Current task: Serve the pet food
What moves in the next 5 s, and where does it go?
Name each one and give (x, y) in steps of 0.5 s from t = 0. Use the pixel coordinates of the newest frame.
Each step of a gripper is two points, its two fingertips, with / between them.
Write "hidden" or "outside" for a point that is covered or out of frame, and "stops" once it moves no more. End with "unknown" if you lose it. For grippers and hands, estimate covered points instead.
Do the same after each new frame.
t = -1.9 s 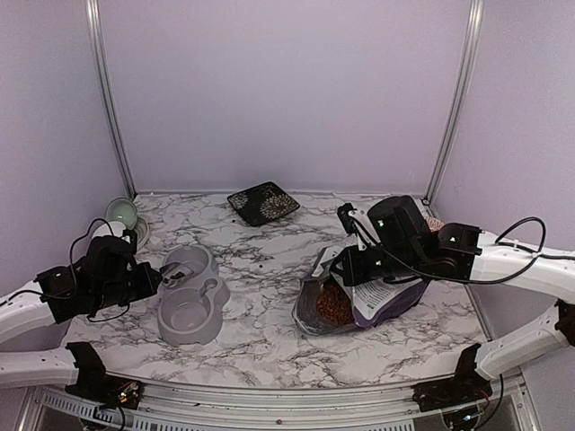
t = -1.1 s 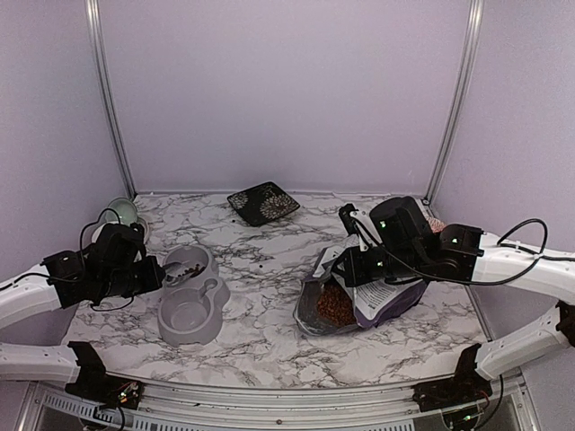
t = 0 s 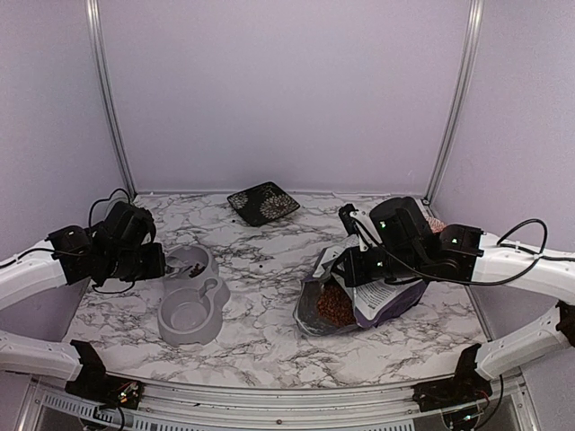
metal scoop: (176, 268) (177, 268) (175, 262) (183, 243) (221, 269) (243, 285) (267, 300) (277, 303) (287, 311) (304, 311) (308, 309)
robot's left gripper: (159, 263)/(163, 263) (160, 263)/(163, 263) (157, 253)/(161, 253) (161, 240)/(164, 240) (189, 266)/(190, 267) (206, 286)/(207, 287) (230, 297)/(231, 299) (243, 301)/(244, 302) (258, 310)/(260, 312) (280, 310)/(282, 312) (291, 307)/(294, 309)
robot's right gripper: (333, 266)/(333, 266) (333, 267)/(333, 267) (333, 267)/(333, 267) (330, 269)/(330, 269) (323, 267)/(323, 267) (320, 265)/(320, 265) stops

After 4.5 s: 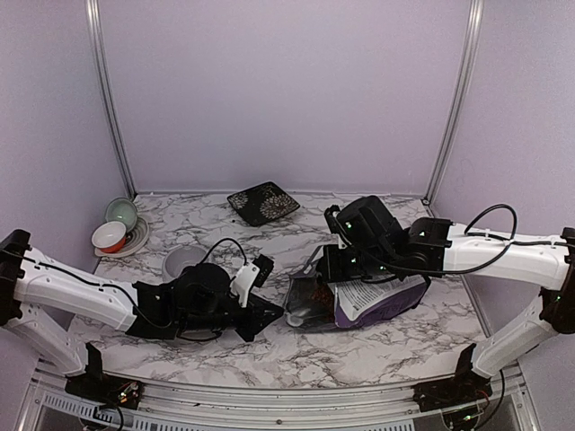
metal scoop: (305, 312) (308, 309) (312, 306) (314, 305) stops
robot's left gripper: (280, 311)/(282, 312) (291, 307)/(294, 309) (297, 306)/(299, 308) (299, 307)/(301, 309) (302, 305)/(305, 307) (300, 306)/(310, 310) (294, 308)/(306, 308) (284, 314)/(298, 310) (286, 321)/(300, 314) (287, 326)/(300, 316) (292, 321)/(300, 310)

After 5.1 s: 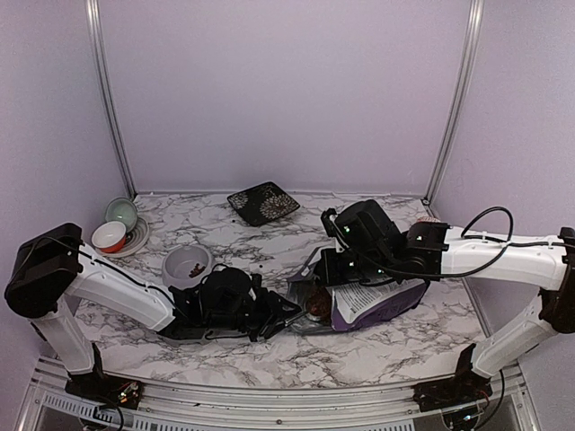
metal scoop: (319, 306) (320, 305) (322, 304) (323, 303) (323, 301) (321, 299) (317, 297) (315, 296) (313, 296) stops
robot's left gripper: (292, 319)/(299, 309) (295, 320)/(302, 308) (301, 316)/(305, 308) (307, 308)/(309, 303) (306, 308)/(308, 304) (298, 309)/(301, 306) (294, 307)/(297, 305) (291, 304)/(295, 302) stops

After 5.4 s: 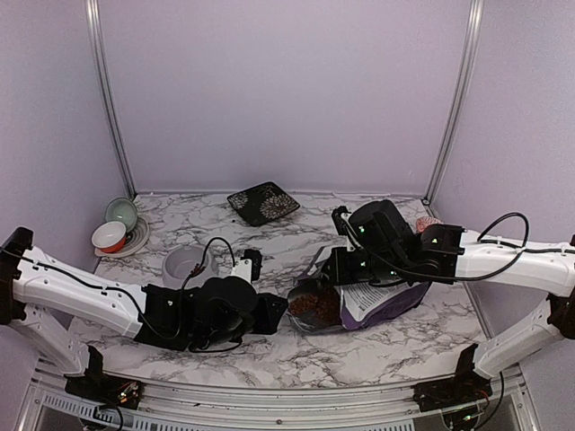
metal scoop: (305, 297) (300, 296) (297, 286) (294, 274) (289, 263) (235, 247) (196, 243) (177, 241) (172, 245) (173, 253) (174, 260)
robot's left gripper: (281, 303)/(286, 303) (275, 303)/(278, 302) (274, 300)/(276, 298) (279, 299)/(281, 296) (259, 275)/(259, 271) (207, 255)/(207, 251) (172, 255)/(173, 252) (157, 253)/(159, 250) (154, 257)/(156, 253) (155, 263)/(158, 260) (157, 268)/(160, 265)
robot's right gripper: (325, 266)/(325, 266) (324, 266)/(324, 266) (328, 261)/(328, 261) (339, 247)/(339, 247) (338, 249)/(338, 249) (332, 255)/(332, 255) (328, 254)/(328, 254) (331, 251)/(331, 251) (335, 252)/(335, 252) (336, 252)/(336, 252) (332, 257)/(332, 257)

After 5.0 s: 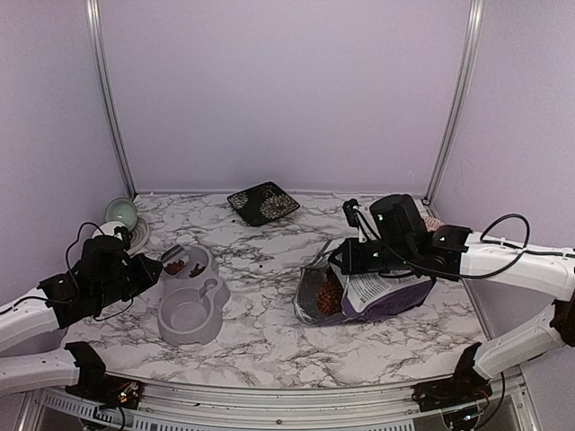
metal scoop: (174, 260) (175, 265) (176, 266) (173, 265) (173, 261) (181, 258) (205, 264) (240, 287) (263, 309) (273, 313) (281, 311)
purple pet food bag: (364, 285) (360, 290) (358, 293) (358, 293) (358, 293) (358, 292) (353, 289) (352, 288) (353, 293) stops
robot's left gripper: (157, 268)/(160, 265) (159, 271)/(163, 269) (161, 272)/(165, 270) (158, 268)/(162, 267) (153, 258)/(158, 257) (164, 256)/(169, 256) (181, 259)/(185, 260) (214, 284)/(217, 286) (239, 309)/(242, 310) (253, 315)/(257, 316) (260, 308)/(264, 308)
robot's right gripper: (332, 257)/(332, 257) (321, 271)/(321, 271) (320, 275)/(320, 275) (320, 275)/(320, 275) (320, 275)/(320, 275) (318, 274)/(318, 274) (308, 266)/(308, 266) (305, 265)/(305, 265) (305, 275)/(305, 275) (304, 280)/(304, 280) (304, 281)/(304, 281)

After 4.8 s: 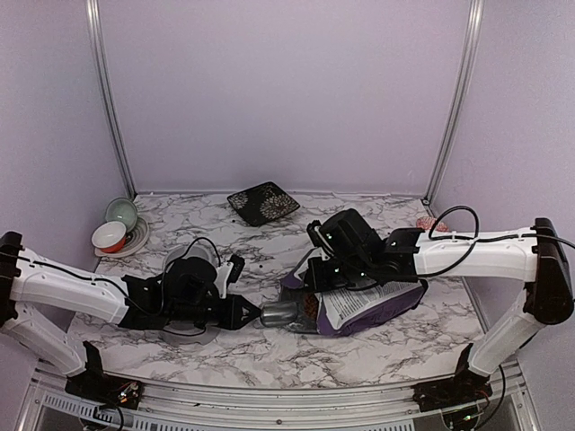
metal scoop: (278, 313) (284, 309) (288, 308) (292, 308) (295, 309) (296, 310) (301, 310) stops
robot's left gripper: (256, 313)/(260, 313) (261, 307)/(265, 307) (265, 309)/(270, 309) (270, 307)/(274, 307) (274, 310)/(278, 309) (274, 312)/(278, 311) (280, 312)/(284, 310) (281, 312)/(285, 311) (280, 312)/(284, 311) (276, 312)/(280, 310) (280, 315)/(283, 313)

